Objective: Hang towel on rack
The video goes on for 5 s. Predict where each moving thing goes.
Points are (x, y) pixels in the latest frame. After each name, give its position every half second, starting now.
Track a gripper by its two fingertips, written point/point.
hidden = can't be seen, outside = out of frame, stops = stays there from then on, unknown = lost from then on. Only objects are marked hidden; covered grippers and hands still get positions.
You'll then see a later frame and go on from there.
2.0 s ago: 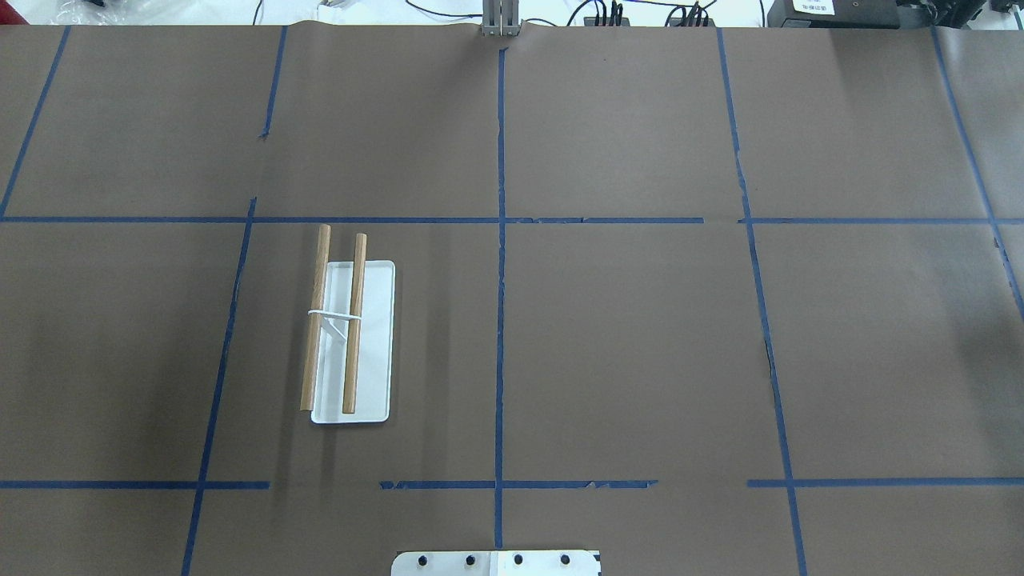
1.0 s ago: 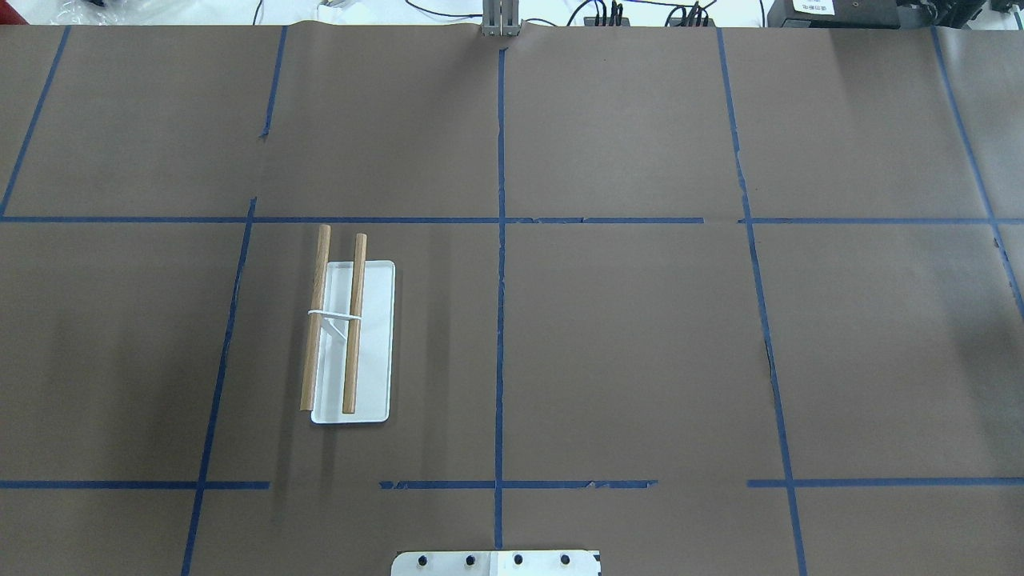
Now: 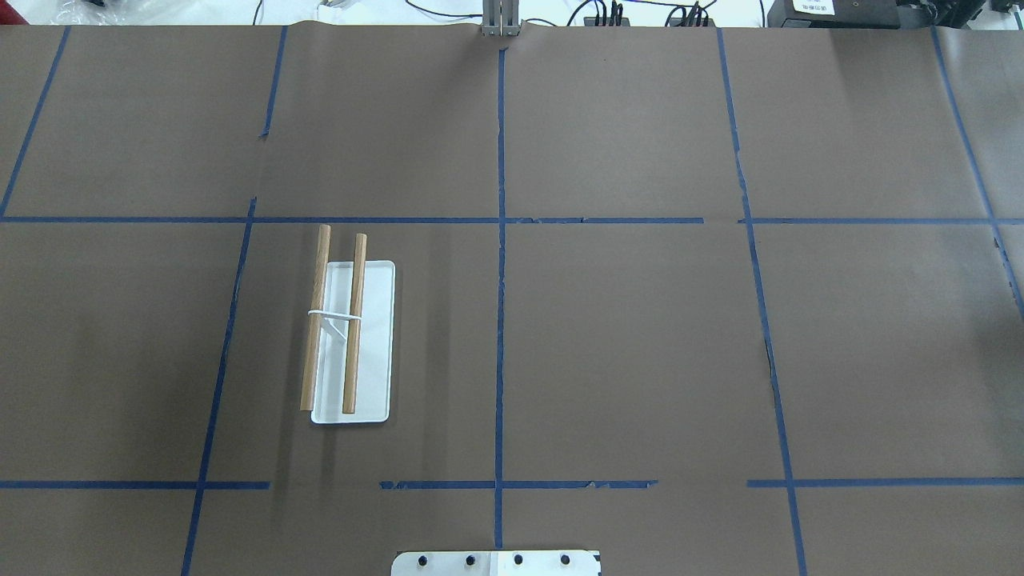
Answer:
purple towel: hidden hidden hidden hidden hidden hidden hidden (986, 120) (894, 109) (802, 97) (723, 89)
robot's left gripper: outside outside outside outside outside outside outside outside/(48, 92) (190, 116)/(235, 96) (313, 167)/(357, 124) (389, 194)/(429, 133)
robot's right gripper: outside outside outside outside outside outside outside outside (910, 72)/(912, 73) (812, 53)/(814, 55) (770, 28)/(771, 30)

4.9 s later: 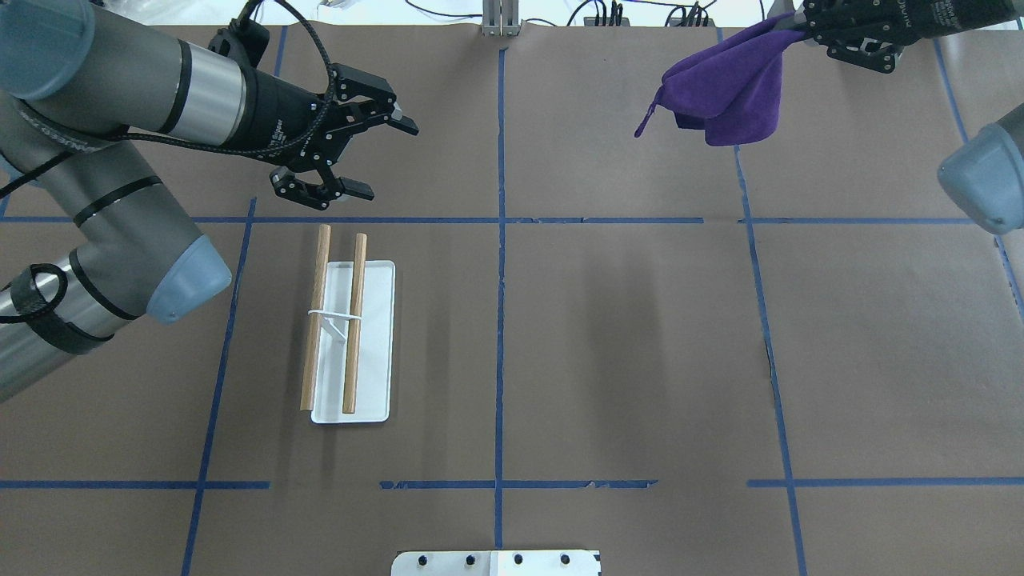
purple towel: (728, 88) (703, 92) (677, 97) (627, 122) (579, 148) (558, 159) (550, 164) (548, 166) (552, 166) (558, 166) (554, 181)
robot's left gripper: (373, 190)/(414, 132) (447, 195)/(485, 127) (500, 188)/(538, 112) (477, 185)/(512, 110) (470, 178)/(503, 101) (477, 177)/(507, 98) (483, 176)/(512, 95) (493, 178)/(522, 99) (504, 188)/(532, 116) (517, 185)/(539, 126) (525, 174)/(537, 142)
robot's right gripper: (775, 33)/(776, 35) (765, 6)/(766, 9) (740, 7)/(741, 9) (654, 66)/(655, 68) (608, 101)/(609, 103) (578, 109)/(579, 111) (570, 115)/(572, 117) stops

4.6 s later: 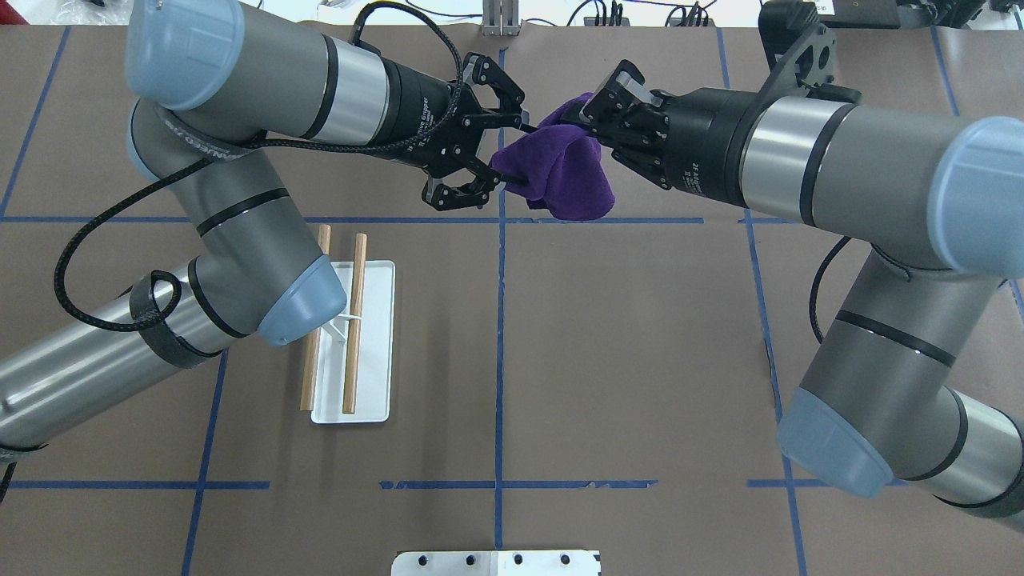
purple towel: (560, 166) (553, 185) (545, 204) (535, 222) (514, 234) (492, 246) (456, 250) (420, 254) (387, 275) (357, 292) (329, 299)
robot's left gripper: (520, 181)/(539, 133) (527, 170)/(536, 146) (531, 159)/(532, 156) (531, 160)/(532, 157) (528, 161)/(529, 158) (486, 180)/(487, 177) (437, 188)/(438, 185) (403, 199)/(404, 197) (367, 227)/(368, 224) (317, 252)/(319, 251) (256, 266)/(258, 265)
robot's right gripper: (567, 115)/(569, 117) (569, 114)/(570, 116) (565, 115)/(570, 121) (554, 90)/(593, 146) (585, 78)/(627, 142) (672, 51)/(709, 116) (726, 69)/(768, 121) (760, 77)/(811, 117) (766, 79)/(817, 118) (773, 87)/(826, 122) (782, 91)/(836, 123)

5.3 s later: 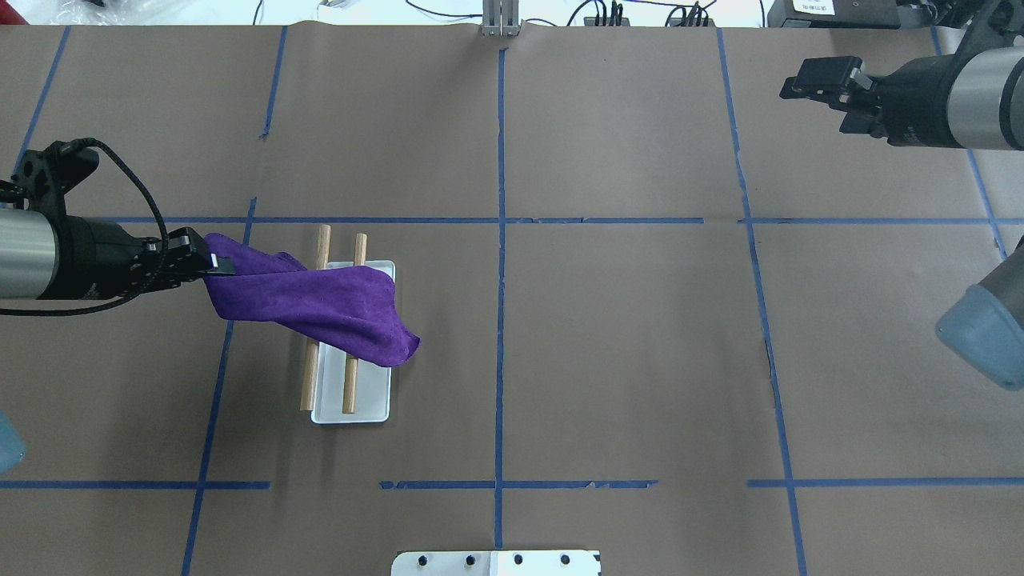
purple towel: (315, 299) (308, 299) (328, 307) (347, 314) stops
robot's left gripper: (230, 268)/(232, 267) (214, 266)/(216, 265) (197, 274)/(226, 260) (149, 267)/(201, 252) (29, 236)/(91, 239) outside outside outside outside outside outside
robot's right gripper: (785, 90)/(840, 121) (787, 89)/(842, 120) (787, 89)/(843, 120) (822, 94)/(888, 112) (911, 107)/(992, 96) (999, 142)/outside outside outside outside outside outside

